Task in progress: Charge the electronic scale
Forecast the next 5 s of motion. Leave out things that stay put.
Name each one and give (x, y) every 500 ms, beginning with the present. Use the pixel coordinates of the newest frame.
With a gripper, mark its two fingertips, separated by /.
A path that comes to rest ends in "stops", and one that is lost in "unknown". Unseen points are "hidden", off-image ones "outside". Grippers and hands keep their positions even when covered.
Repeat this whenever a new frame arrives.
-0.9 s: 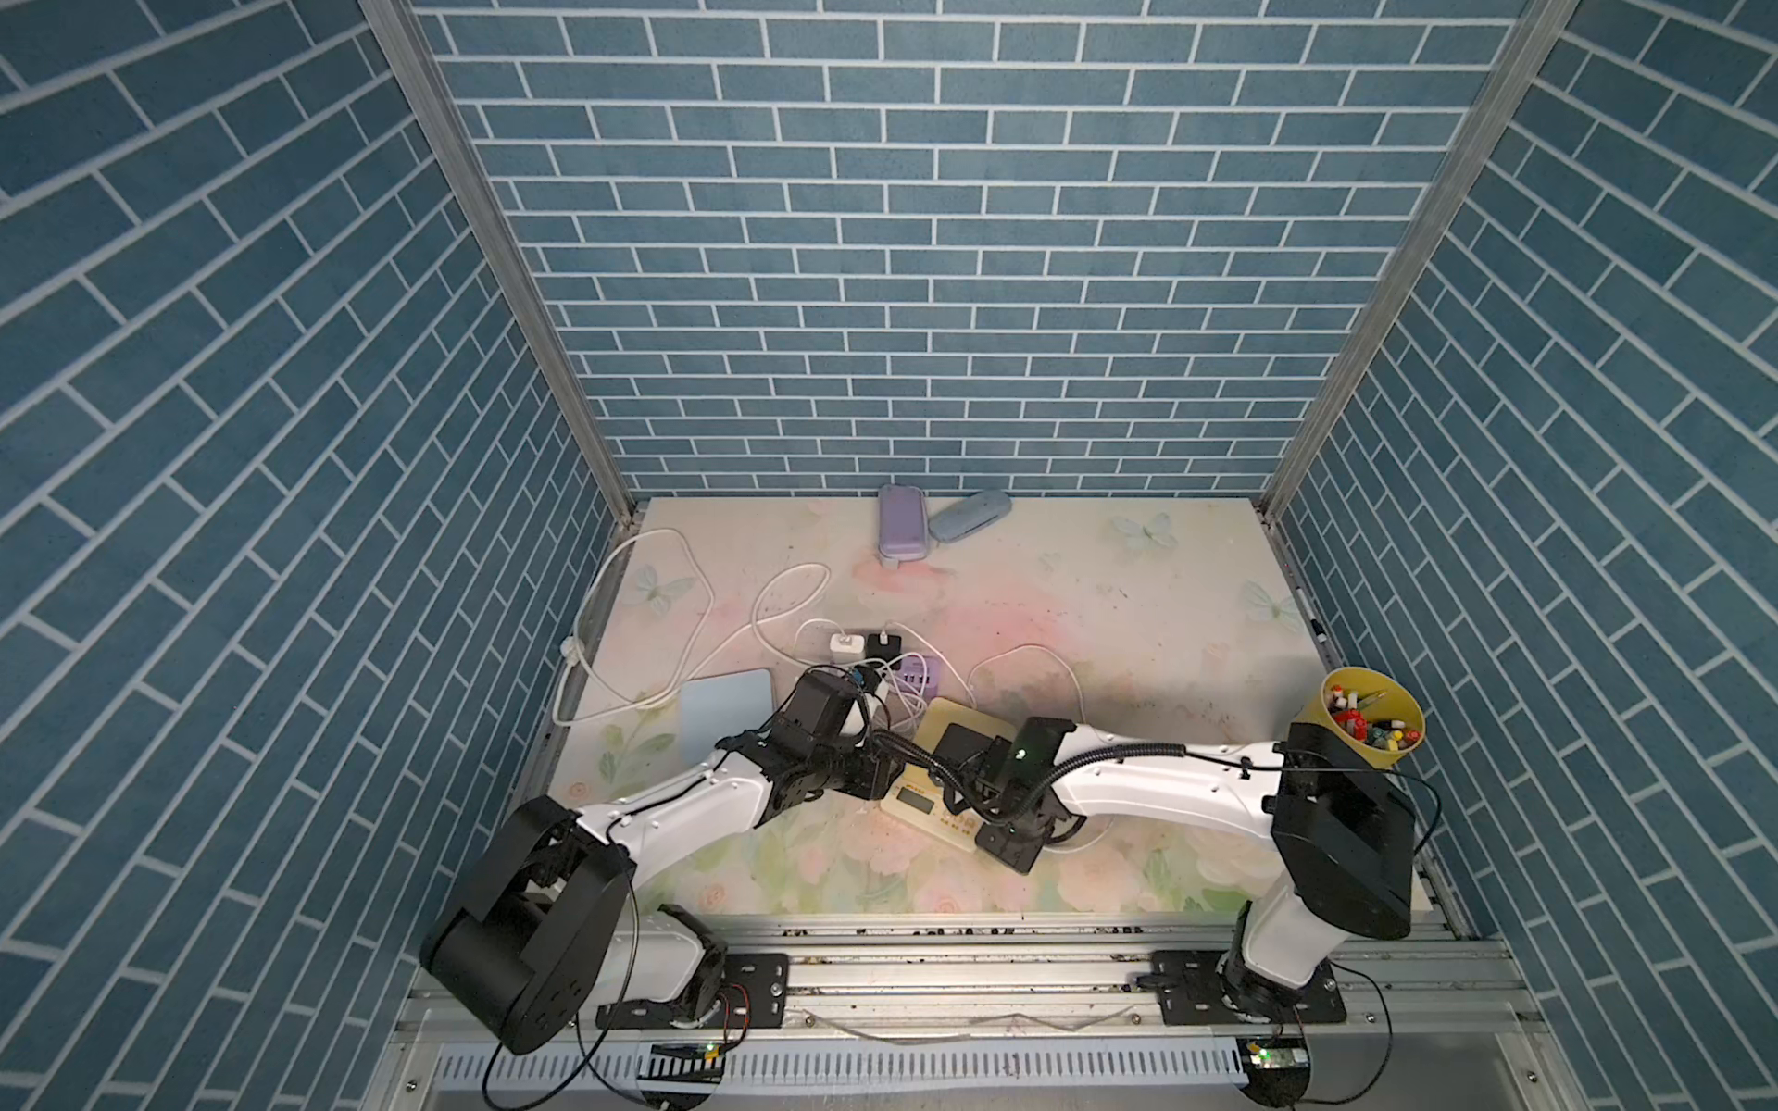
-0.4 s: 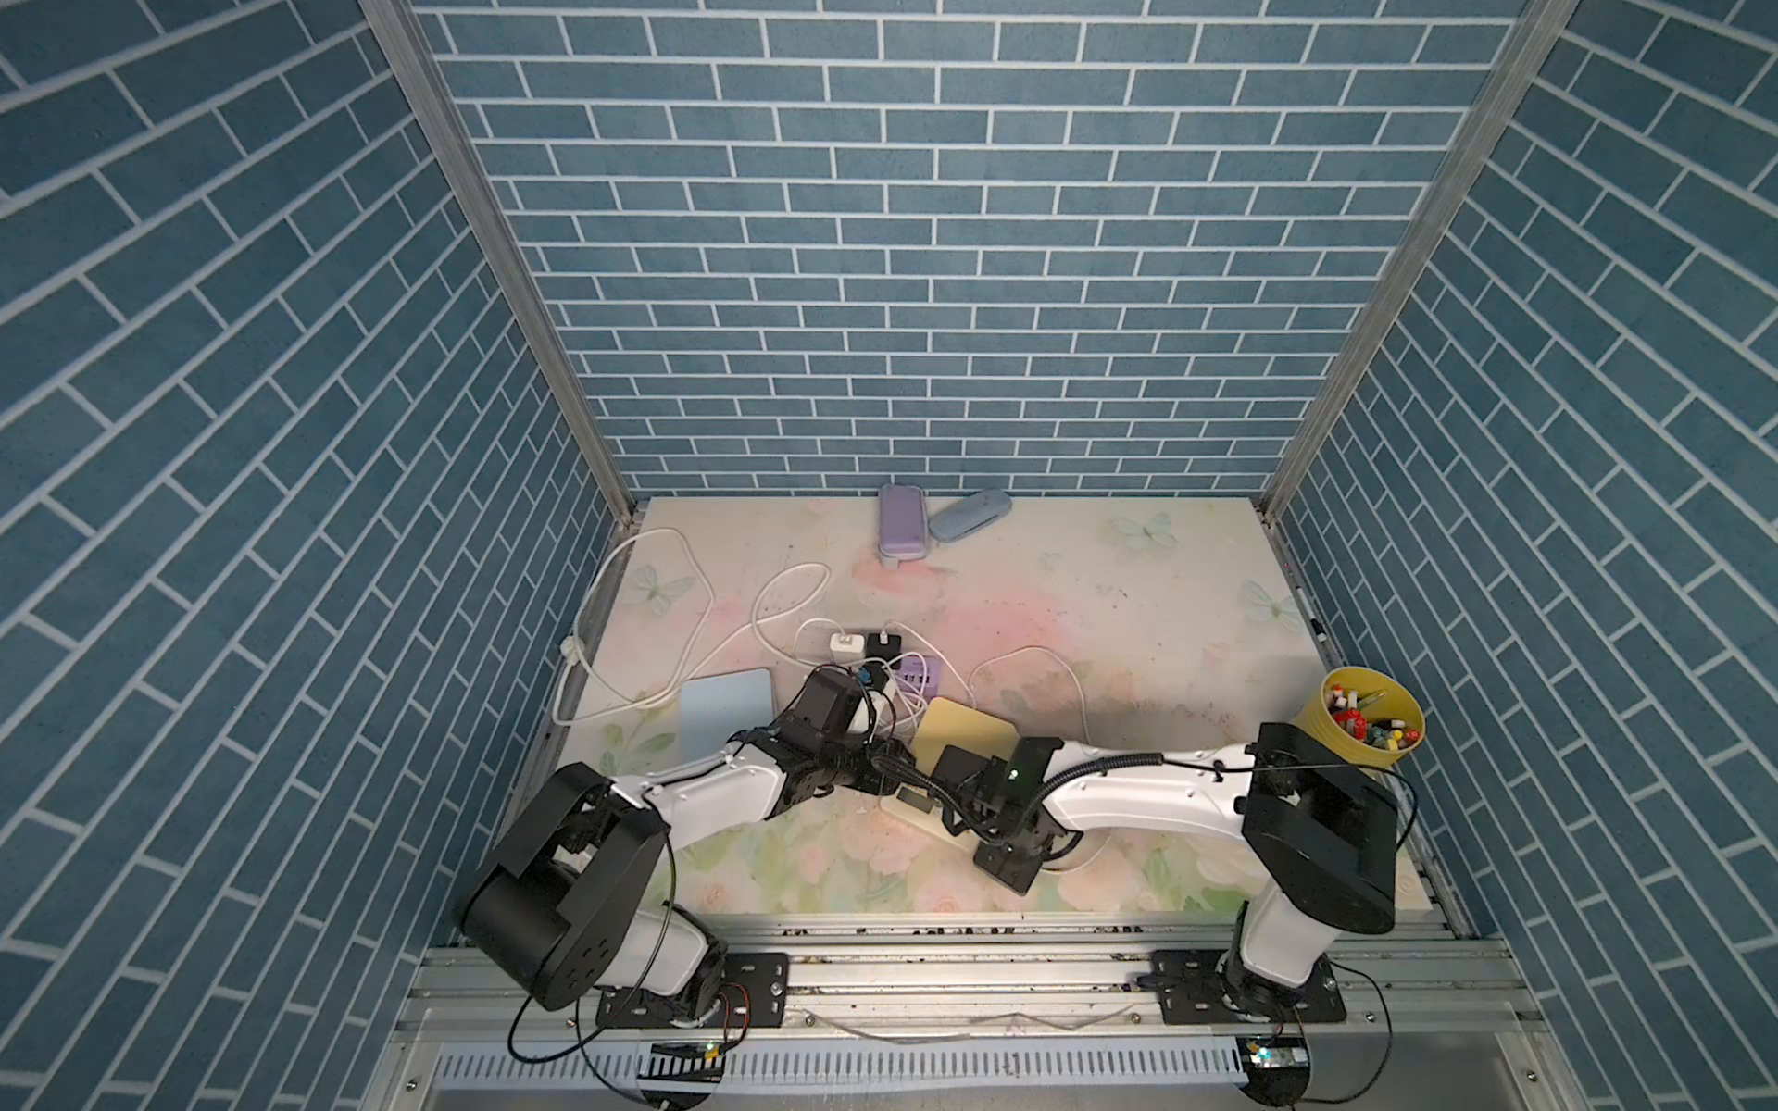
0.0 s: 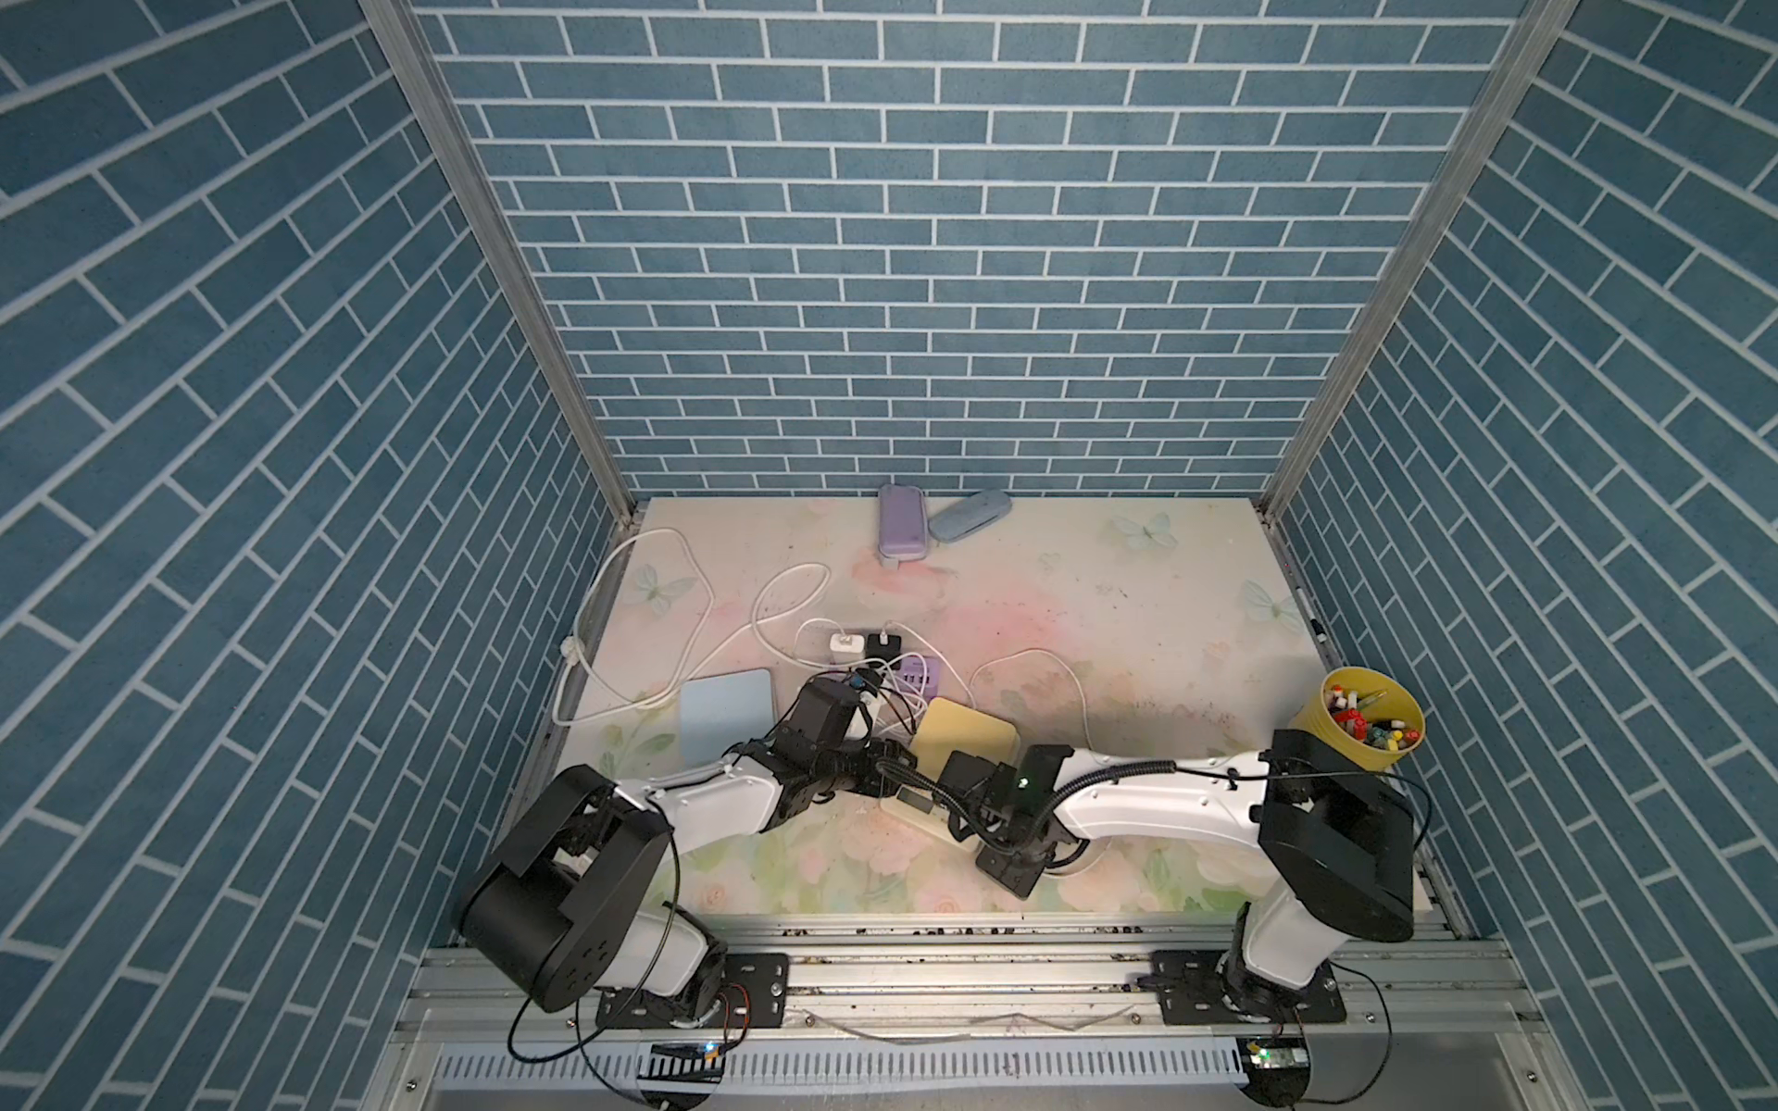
robot's left gripper: (886, 760)/(914, 765) (877, 768)/(906, 773) (884, 767)/(912, 771) (885, 767)/(912, 771) (886, 767)/(913, 772) (890, 766)/(916, 771) (892, 766)/(918, 771) (898, 770)/(924, 775) (905, 771)/(931, 776) (929, 764)/(956, 768) (924, 784)/(955, 790)
robot's right gripper: (1013, 866)/(1015, 864) (1005, 861)/(1006, 858) (1005, 859)/(1007, 856) (1005, 857)/(1007, 855) (1005, 857)/(1006, 855) (1004, 859)/(1005, 856) (1002, 855)/(1004, 853) (1001, 858)/(1002, 856) (1007, 850)/(1008, 848) (1018, 855)/(1020, 852) (1020, 815)/(1040, 794)

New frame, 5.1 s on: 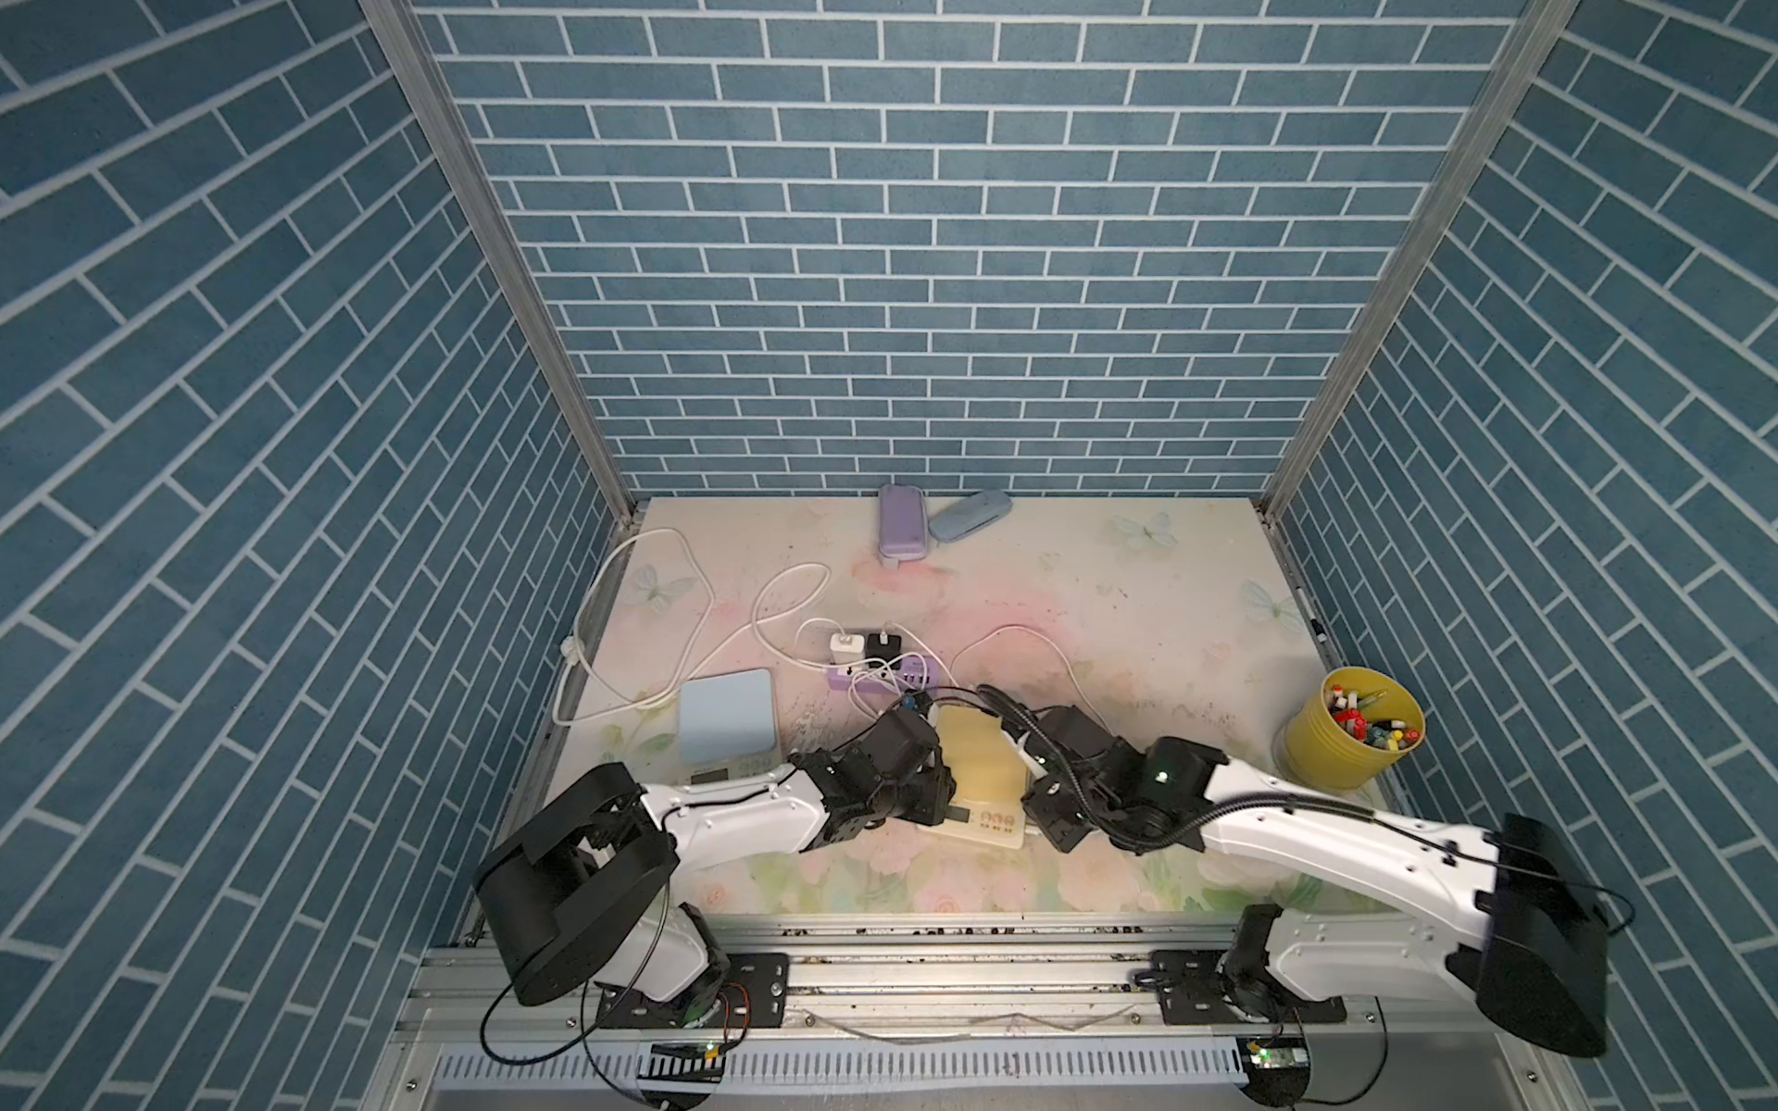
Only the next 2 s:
robot's left gripper: (920, 784)/(953, 791) (893, 739)/(936, 762) (718, 701)/(798, 723) (667, 711)/(739, 699) (697, 660)/(764, 663)
robot's right gripper: (1029, 809)/(1054, 786) (1091, 710)/(1157, 685) (1198, 672)/(1277, 681) (1206, 679)/(1280, 694) (1198, 659)/(1268, 672)

